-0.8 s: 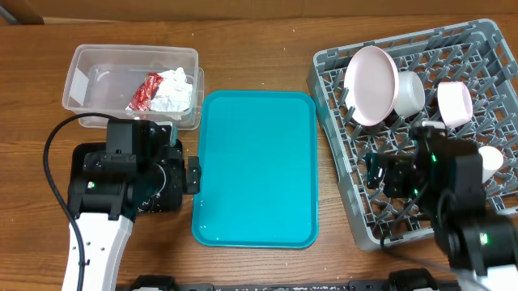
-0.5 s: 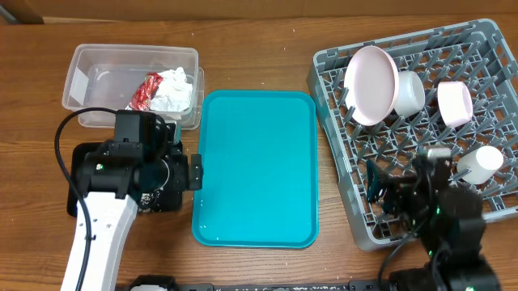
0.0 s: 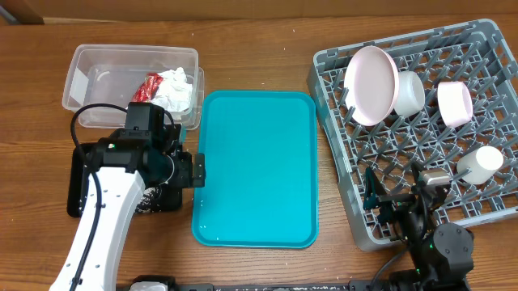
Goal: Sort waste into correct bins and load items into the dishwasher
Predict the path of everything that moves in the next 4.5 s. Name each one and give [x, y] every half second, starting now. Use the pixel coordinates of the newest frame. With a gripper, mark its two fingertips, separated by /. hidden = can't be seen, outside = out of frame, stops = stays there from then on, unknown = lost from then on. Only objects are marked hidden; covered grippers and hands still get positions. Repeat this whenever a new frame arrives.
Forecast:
robot's left gripper: [164, 177]/[204, 174] [166, 179]/[205, 176] [166, 179]/[205, 176] [166, 179]/[205, 176] [166, 179]/[205, 176] [145, 159]/[189, 158] [143, 171]/[186, 171] [143, 166]/[188, 169] [148, 169]/[192, 173] [148, 169]/[192, 173]
robot's right gripper: [365, 172]/[410, 166] [359, 172]/[402, 165] [345, 181]/[387, 163] [358, 173]/[402, 163] stops

